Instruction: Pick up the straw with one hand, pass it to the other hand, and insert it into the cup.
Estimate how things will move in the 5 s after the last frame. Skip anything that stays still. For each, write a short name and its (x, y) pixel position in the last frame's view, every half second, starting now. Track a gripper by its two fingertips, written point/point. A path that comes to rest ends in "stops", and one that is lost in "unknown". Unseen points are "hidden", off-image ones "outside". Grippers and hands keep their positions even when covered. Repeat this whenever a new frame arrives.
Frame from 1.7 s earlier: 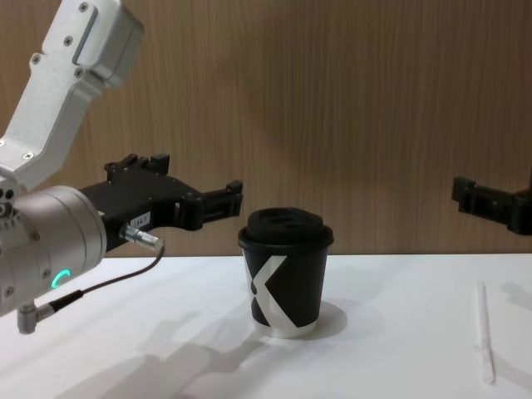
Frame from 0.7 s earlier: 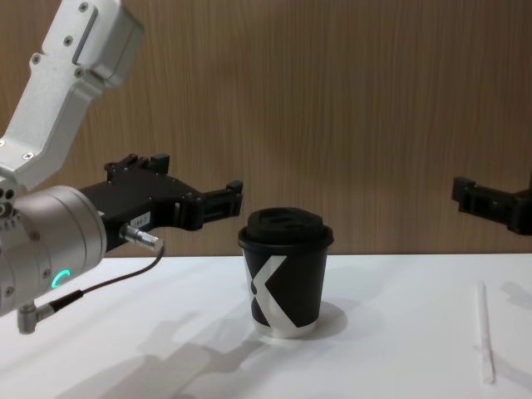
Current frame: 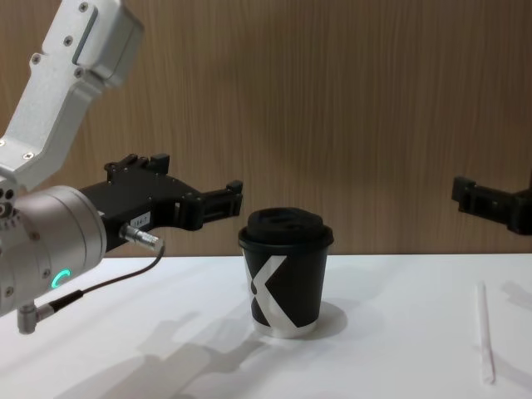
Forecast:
right gripper: (458, 188)/(530, 175) (458, 188)/(530, 175) (458, 189)/(530, 176) (459, 193)/(530, 178) (461, 211)/(530, 190) (463, 242)/(530, 220) (467, 270)/(530, 248) (479, 289)/(530, 269) (473, 308)/(530, 290) (465, 323)/(530, 306) (458, 330)/(530, 315)

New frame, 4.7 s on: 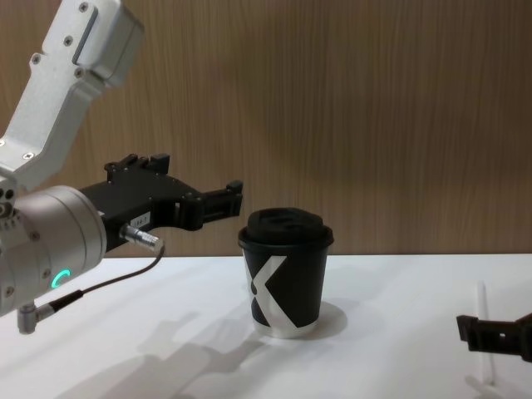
white straw: (485, 332) (485, 332) (485, 332) (485, 332) (485, 332) (485, 332) (485, 332) (485, 332) (475, 331) (438, 324) (441, 312)
right gripper: (462, 327)/(530, 312) (456, 332)/(530, 317) (450, 337)/(530, 321) (442, 338)/(528, 323) (438, 344)/(524, 331) (439, 348)/(524, 336) (438, 356)/(522, 344) (445, 356)/(514, 347) (458, 356)/(500, 351) (476, 355)/(485, 354) (481, 349)/(490, 347)

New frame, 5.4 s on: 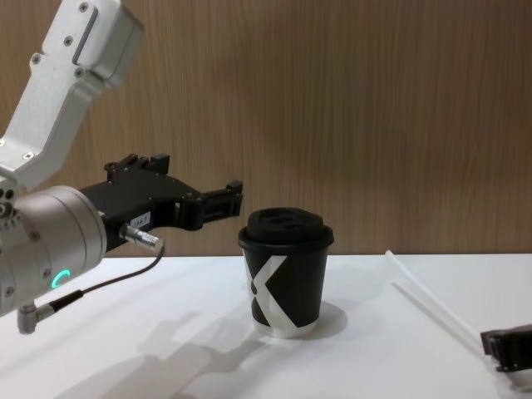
white straw: (443, 303) (456, 260) (467, 192) (476, 97) (499, 22) (521, 6) (528, 3) stops
left gripper: (164, 162)/(237, 189) (164, 162)/(237, 189) (164, 162)/(237, 189) (164, 162)/(237, 189) (164, 162)/(237, 189) (164, 162)/(237, 189) (170, 152)/(244, 179) (190, 104)/(262, 123) (213, 51)/(284, 57) outside outside
right gripper: (485, 343)/(495, 342) (521, 309)/(528, 306) outside outside outside outside outside outside outside outside outside

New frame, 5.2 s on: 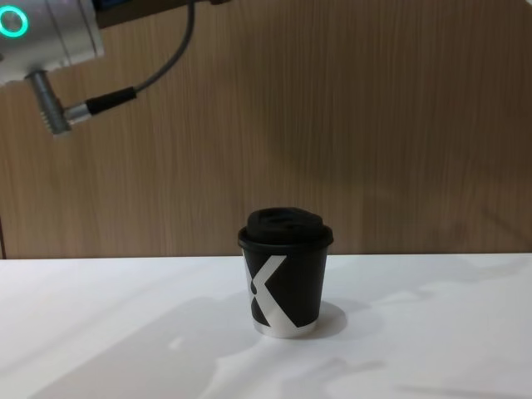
white straw: (529, 2) (529, 2) (529, 2) (529, 2) (529, 2) (525, 3) (512, 11) (465, 43) (388, 69) (326, 86) (286, 100)

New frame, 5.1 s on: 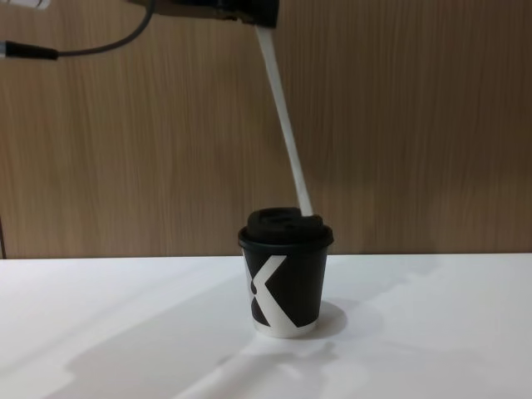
white straw: (278, 103) (267, 108) (266, 107) (268, 108) (269, 113) (271, 118) (271, 150) (283, 191) (300, 219) stops
left gripper: (263, 15)/(271, 13) (256, 24)/(263, 24) (255, 26)/(262, 26) (256, 28)/(264, 28) (258, 38)/(266, 38) (263, 48)/(270, 49) (250, 54)/(274, 59) (236, 59)/(285, 67) (230, 61)/(297, 70) (233, 54)/(301, 60) (240, 42)/(309, 54)

